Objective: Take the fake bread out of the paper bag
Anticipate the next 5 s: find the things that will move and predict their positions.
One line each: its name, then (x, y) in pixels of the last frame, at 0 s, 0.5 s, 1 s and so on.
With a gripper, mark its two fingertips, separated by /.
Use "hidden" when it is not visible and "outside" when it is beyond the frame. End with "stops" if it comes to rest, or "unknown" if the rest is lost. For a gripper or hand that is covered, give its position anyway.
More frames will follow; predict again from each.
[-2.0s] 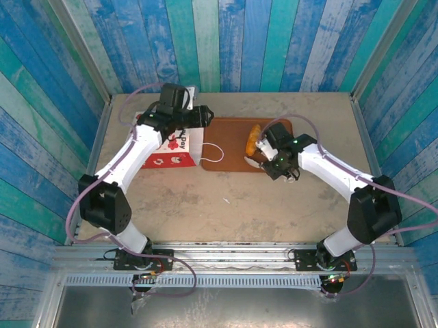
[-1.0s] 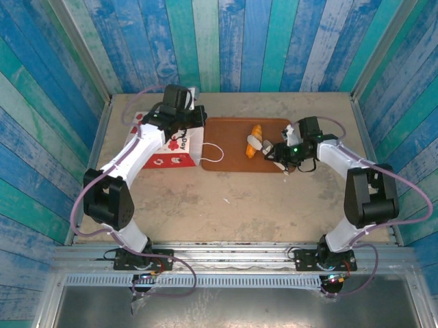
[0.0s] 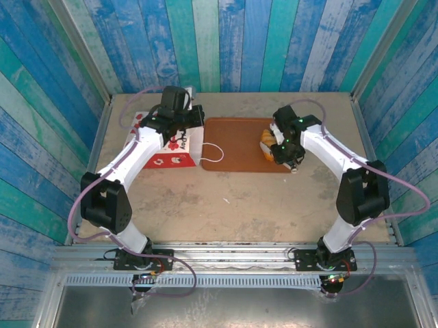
golden oblong bread roll: (268, 146) (266, 148) (267, 147) (270, 146) (278, 140) (283, 137) stops
white-tipped tongs: (278, 154) (279, 152) (277, 151) (281, 151) (287, 147) (290, 144) (290, 142) (277, 144) (257, 147) (232, 152) (209, 156)
robot's left gripper: (203, 115)/(204, 115) (203, 115)/(204, 115) (203, 115)/(203, 115) (196, 111)/(196, 111) (192, 110)/(192, 110) (193, 111)/(193, 111) (194, 111)/(194, 111) (194, 111)/(194, 111) (193, 113)/(193, 113) (184, 114)/(184, 114) (184, 114)/(184, 114)
robot's right gripper: (276, 161)/(287, 158) (278, 158)/(291, 154) (276, 158)/(288, 154) (279, 154)/(288, 152) (285, 149)/(295, 149) (288, 149)/(298, 149) (287, 148)/(298, 148) (287, 145)/(301, 144) (276, 136)/(286, 134) (230, 166)/(237, 160) (210, 163)/(217, 154)

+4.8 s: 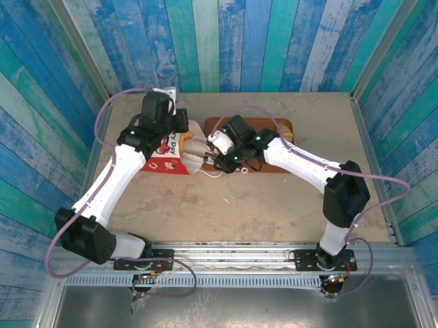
striped bread loaf: (177, 142) (177, 141) (181, 141) (185, 141) (200, 139) (228, 139) (250, 139) (238, 143) (233, 149) stops
white-tipped tongs: (212, 157) (205, 154) (207, 153) (210, 152) (225, 152) (249, 151) (267, 152) (255, 154) (252, 153) (252, 151) (251, 150)
robot's right gripper: (216, 167)/(222, 158) (201, 163)/(210, 157) (197, 165)/(204, 162) (205, 159)/(211, 155) (224, 158)/(231, 154) (251, 154)/(258, 150) (268, 160)/(276, 155) (252, 164)/(260, 159) (255, 157)/(266, 151) (256, 154)/(266, 149) (250, 157)/(261, 151)

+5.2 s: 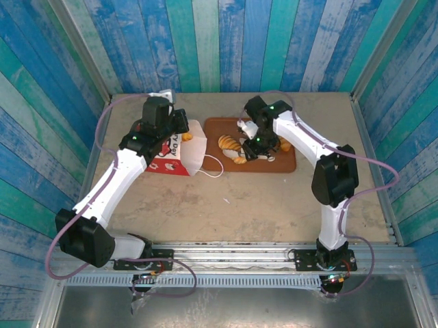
striped bread loaf: (232, 149) (237, 143) (253, 139) (259, 137) (264, 135) stops
white-tipped tongs: (248, 152) (253, 150) (263, 143) (268, 141) (273, 138) (275, 138) (276, 139) (275, 138) (275, 135) (279, 132) (250, 145)
robot's right gripper: (248, 159)/(259, 153) (253, 157)/(262, 153) (260, 151)/(271, 150) (266, 147)/(277, 147) (267, 146)/(278, 146) (270, 147)/(281, 147) (270, 147)/(281, 146) (269, 146)/(281, 145) (269, 139)/(281, 138) (273, 137)/(286, 134) (255, 149)/(264, 144)

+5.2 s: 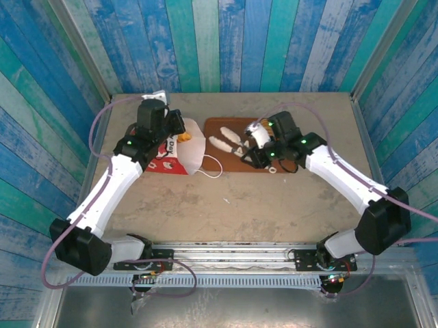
orange croissant: (176, 136) (175, 139) (175, 139) (176, 140) (176, 140) (176, 141) stops
white-tipped tongs: (240, 149) (219, 161) (213, 158) (209, 155) (204, 152) (202, 153) (201, 153) (201, 155) (201, 157) stops
robot's right gripper: (242, 159)/(250, 153) (218, 174)/(224, 165) (214, 164)/(220, 155) (206, 161)/(213, 152) (205, 161)/(212, 152) (204, 162)/(211, 154) (202, 162)/(210, 153) (201, 164)/(209, 155) (200, 165)/(207, 157) (201, 170)/(208, 165) (206, 168)/(214, 163)

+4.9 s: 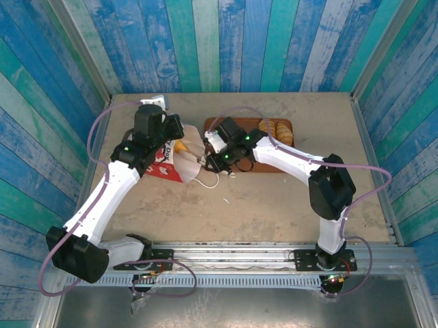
orange croissant: (175, 144) (177, 144) (181, 145) (186, 147) (200, 147) (215, 146) (229, 147) (234, 152) (238, 154) stops
white-tipped tongs: (205, 159) (201, 156) (203, 155) (210, 157) (223, 156) (238, 155) (252, 154) (260, 163) (267, 164) (267, 160) (260, 160)
robot's right gripper: (206, 169)/(213, 164) (201, 161)/(209, 155) (200, 164)/(206, 160) (210, 163)/(216, 160) (224, 161)/(229, 160) (250, 161)/(254, 161) (250, 160)/(255, 161) (258, 170)/(264, 171) (265, 173)/(273, 174) (264, 159)/(274, 153) (261, 166)/(269, 157)

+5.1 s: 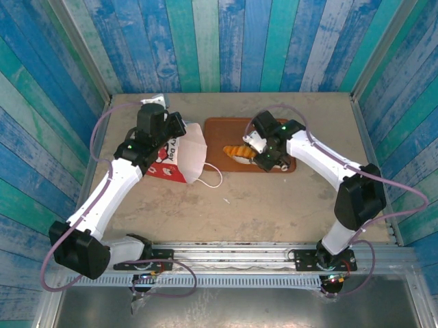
orange croissant: (240, 153) (240, 151) (239, 148) (239, 145) (239, 142) (240, 140) (246, 137) stops
white-tipped tongs: (259, 160) (257, 158) (253, 157) (251, 154) (252, 149) (252, 144) (254, 141) (254, 139) (254, 139) (254, 139) (257, 134)
robot's right gripper: (261, 166)/(269, 157) (260, 167)/(267, 159) (250, 162)/(260, 158) (252, 162)/(262, 153) (254, 158)/(263, 148) (252, 154)/(260, 148) (250, 148)/(261, 147) (248, 146)/(260, 146) (248, 146)/(260, 146) (250, 148)/(262, 147) (248, 144)/(264, 143)

